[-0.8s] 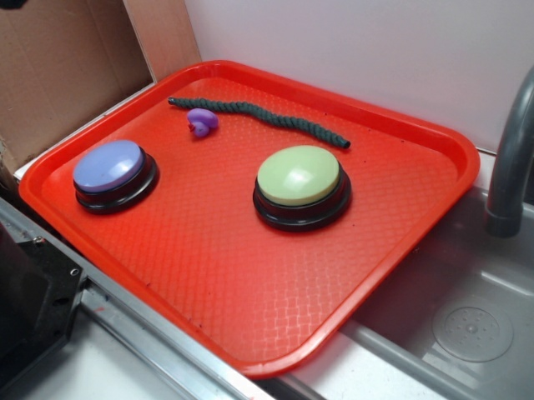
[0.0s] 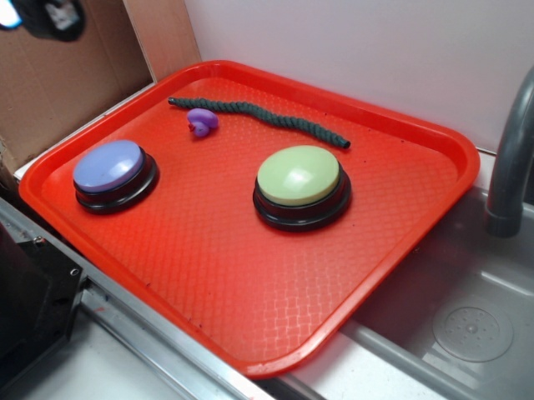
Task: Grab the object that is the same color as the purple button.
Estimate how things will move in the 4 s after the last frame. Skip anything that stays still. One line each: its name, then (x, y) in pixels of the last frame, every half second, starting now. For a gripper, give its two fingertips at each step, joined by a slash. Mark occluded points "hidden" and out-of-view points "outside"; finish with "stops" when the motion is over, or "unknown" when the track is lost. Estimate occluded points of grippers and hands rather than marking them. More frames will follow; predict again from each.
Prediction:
small purple rubber duck: (202, 122) (202, 122) (202, 122) (202, 122) (200, 119) (205, 114) (199, 112) (195, 87) (196, 46)
robot's right gripper: (20, 23)/(71, 29) (96, 57)/(157, 50) (142, 93)/(200, 79) (160, 124)/(214, 109) (178, 128)/(230, 115) (185, 130)/(230, 118) (187, 127)/(219, 120) (192, 96)/(227, 97) (194, 59)/(228, 63)

